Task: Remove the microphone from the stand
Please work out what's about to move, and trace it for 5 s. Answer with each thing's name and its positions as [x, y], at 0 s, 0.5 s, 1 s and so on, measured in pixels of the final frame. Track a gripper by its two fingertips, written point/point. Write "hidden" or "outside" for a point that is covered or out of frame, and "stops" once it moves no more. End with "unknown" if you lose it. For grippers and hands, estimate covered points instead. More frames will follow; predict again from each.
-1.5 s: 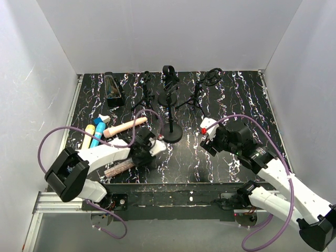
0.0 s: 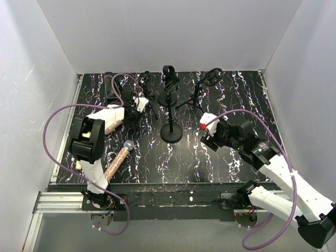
peach microphone: [123, 120] [122, 118] [122, 118] [120, 117] [110, 95] [117, 75] [120, 65] [143, 77] [167, 88] [172, 102] [162, 92]
robot's left gripper: [128, 122]/[135, 127] [127, 115]/[136, 121] [121, 114]/[129, 121] [122, 117]/[126, 121] [106, 92]/[112, 93] [113, 64]/[119, 63] [118, 61]/[123, 59] [106, 62]/[126, 77] [116, 73]/[131, 92] [152, 80]/[152, 77] [154, 89]/[153, 85]
robot's right gripper: [204, 139]/[211, 125] [204, 139]/[212, 126] [204, 139]/[212, 126] [206, 139]/[213, 126] [194, 114]/[202, 97] [135, 83]/[143, 67] [122, 83]/[127, 77] [122, 74]/[125, 67] [170, 67]/[172, 59] [181, 100]/[180, 95] [168, 83]/[166, 79]

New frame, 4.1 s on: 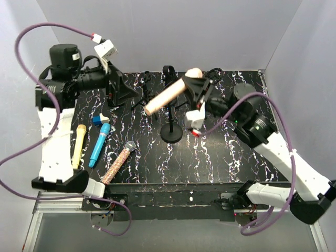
peach microphone: [173, 91] [172, 105] [159, 87] [148, 81] [127, 107] [107, 133] [109, 140] [111, 148] stops
robot's left gripper: [129, 79]/[139, 93] [153, 81]/[152, 77] [154, 90]/[152, 86] [153, 90]/[153, 89] [134, 63]/[138, 65] [104, 143]/[109, 145] [105, 149]/[110, 151] [106, 151]/[113, 154] [108, 122]/[119, 127] [158, 93]/[163, 104] [172, 93]/[175, 98]
robot's right gripper: [181, 84]/[182, 77] [177, 97]/[175, 93] [164, 78]/[162, 74] [152, 71]/[150, 67] [175, 92]/[176, 80] [205, 123]/[214, 104] [205, 132]/[216, 116] [202, 131]/[214, 115] [202, 131]/[214, 116] [195, 123]/[205, 116] [192, 126]/[202, 120]

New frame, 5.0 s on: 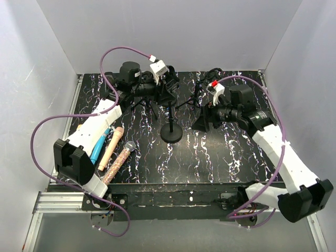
black round-base microphone stand: [171, 117] [170, 120] [163, 128] [160, 128] stops
robot's left gripper: [172, 93]/[175, 97] [171, 96]/[173, 99] [161, 107]/[163, 110] [159, 108]/[161, 111] [158, 108]/[160, 111] [156, 108]/[159, 112] [155, 107]/[158, 110] [155, 102]/[158, 103] [156, 105]/[159, 107] [157, 109]/[160, 112] [157, 109]/[159, 113]
robot's right gripper: [192, 126]/[201, 120] [182, 125]/[187, 124] [174, 125]/[177, 128] [166, 131]/[169, 134] [161, 131]/[162, 132] [161, 130]/[162, 132] [163, 131]/[163, 131] [165, 127]/[165, 127] [175, 123]/[176, 109] [171, 136]/[174, 134] [165, 132]/[168, 133]

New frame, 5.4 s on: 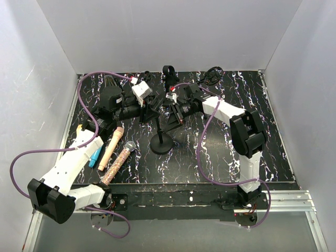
black round-base microphone stand: [160, 129] [161, 129] [159, 126] [158, 126] [158, 126] [158, 126] [158, 126] [156, 126] [153, 127] [155, 129] [155, 131]
robot's left gripper: [157, 109]/[159, 113] [156, 110]/[159, 113] [154, 108]/[157, 110] [153, 107]/[157, 110] [154, 108]/[157, 110] [154, 108]/[157, 111] [154, 108]/[157, 111] [154, 109]/[157, 112] [154, 109]/[157, 112] [155, 110]/[158, 114] [147, 105]/[158, 122]
robot's right gripper: [164, 131]/[164, 131] [166, 132]/[166, 130] [166, 131]/[166, 128] [175, 121]/[180, 108] [167, 133]/[171, 130] [163, 128]/[166, 128] [162, 128]/[163, 128] [161, 130]/[161, 130] [163, 134]/[162, 131] [177, 126]/[177, 121] [185, 125]/[189, 116]

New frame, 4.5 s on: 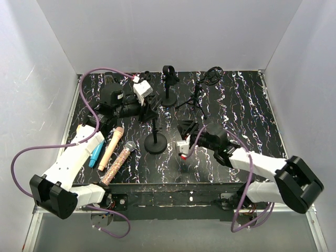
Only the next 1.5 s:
robot's left gripper: [155, 110]/[158, 114] [147, 105]/[158, 122] [100, 106]/[121, 105] [97, 87]/[117, 87]
robot's right gripper: [177, 126]/[177, 121] [185, 125]/[189, 116] [198, 109]/[212, 100] [220, 73]/[241, 71]

